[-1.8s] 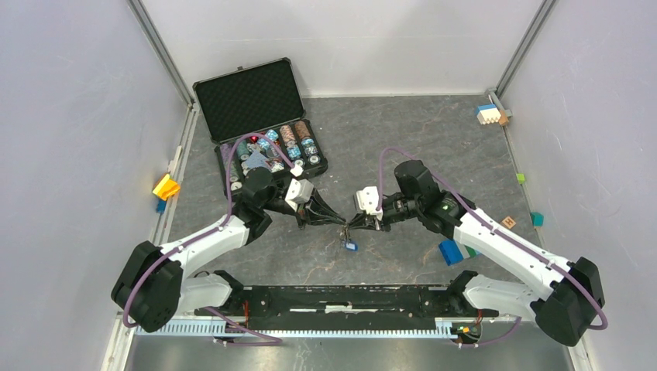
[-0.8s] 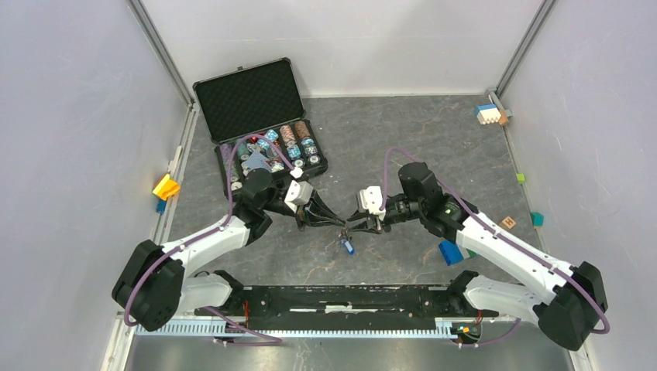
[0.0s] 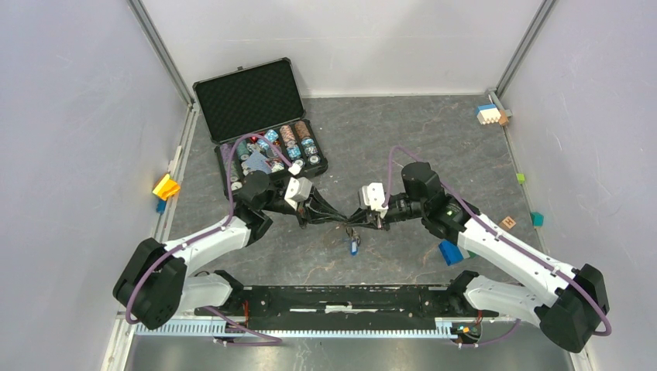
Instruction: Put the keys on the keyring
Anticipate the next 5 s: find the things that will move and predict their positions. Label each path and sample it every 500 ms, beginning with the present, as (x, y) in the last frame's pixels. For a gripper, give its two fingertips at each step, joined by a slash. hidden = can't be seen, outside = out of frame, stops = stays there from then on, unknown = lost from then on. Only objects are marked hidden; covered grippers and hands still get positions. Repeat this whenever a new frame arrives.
key with blue tag: (353, 246) (353, 245) (355, 234) (346, 233) (346, 234) (348, 234) stops
key with black tag: (357, 239) (359, 240) (361, 228) (353, 221) (352, 222) (353, 222) (347, 231) stops
robot's right gripper: (346, 223)/(346, 221) (348, 220)/(348, 220) (350, 214)/(350, 214) (350, 214)/(350, 214) (348, 212)/(348, 212) (348, 212)/(348, 212) (355, 223)/(355, 209) (349, 225)/(348, 218) stops

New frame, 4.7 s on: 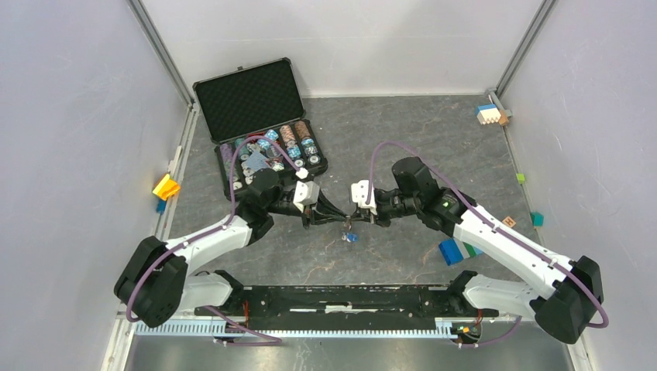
key with blue tag: (351, 237) (351, 236) (351, 236) (352, 237) (353, 239) (350, 236) (348, 237) (349, 240) (348, 241) (347, 239) (340, 229)
robot's left gripper: (347, 217)/(347, 218) (347, 212)/(346, 218) (347, 216)/(347, 218) (347, 218)/(347, 218) (347, 224)/(347, 224) (346, 225)/(346, 225) (345, 230)/(345, 230) (345, 230)/(345, 230) (345, 228)/(345, 228) (347, 221)/(347, 221) (347, 218)/(347, 218)
robot's right gripper: (351, 217)/(351, 217) (351, 219)/(351, 219) (350, 218)/(350, 218) (350, 219)/(350, 216) (353, 225)/(352, 216) (351, 227)/(351, 227) (347, 233)/(347, 233) (349, 236)/(348, 229) (354, 246)/(352, 228) (350, 243)/(347, 223) (350, 231)/(350, 224)

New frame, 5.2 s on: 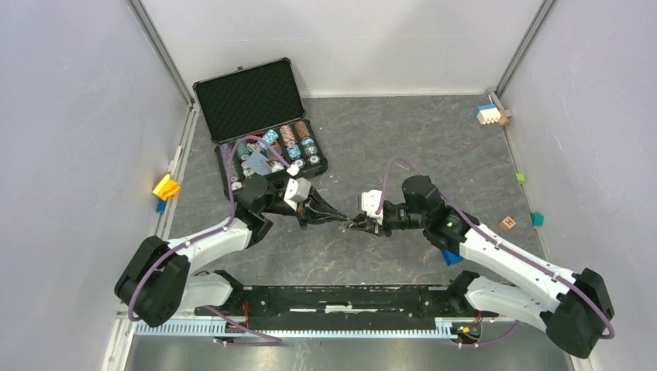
large metal keyring plate: (348, 223) (348, 224) (347, 224) (347, 223) (346, 221) (347, 207) (349, 192) (351, 176) (365, 169) (381, 181) (385, 181)
key with blue tag: (340, 220) (342, 232) (344, 244) (345, 242) (345, 241) (348, 233) (351, 224) (353, 212) (350, 180) (356, 173) (358, 176)
key with black tag: (347, 226) (348, 229) (349, 232) (349, 228) (346, 228) (350, 222) (354, 216) (355, 207) (346, 181) (353, 183) (358, 191)
robot's left gripper: (347, 217)/(347, 217) (346, 217)/(346, 217) (346, 218)/(346, 218) (344, 220)/(344, 220) (344, 216)/(344, 221) (340, 195)/(341, 221) (334, 185)/(339, 210) (323, 170)/(335, 195) stops
robot's right gripper: (352, 227)/(352, 221) (355, 224)/(355, 220) (359, 220)/(359, 220) (357, 222)/(357, 222) (355, 215)/(355, 215) (364, 192)/(364, 192) (372, 173)/(372, 173) (361, 151)/(361, 151) (393, 180)/(393, 180) (410, 202)/(410, 202) (412, 206)/(412, 205)

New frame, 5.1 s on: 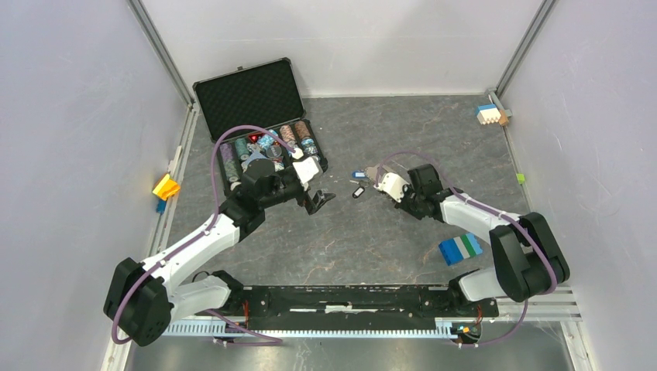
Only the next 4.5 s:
robot's left gripper: (321, 167)/(335, 194) (321, 168)/(335, 194) (312, 162)/(330, 186) (261, 144)/(290, 156) (239, 144)/(270, 149) (238, 150)/(268, 155) (233, 148)/(264, 152) (237, 148)/(267, 153) stops
robot's right gripper: (411, 209)/(412, 207) (409, 215)/(413, 206) (408, 215)/(418, 196) (405, 182)/(426, 161) (408, 176)/(434, 158) (410, 168)/(438, 151) stops

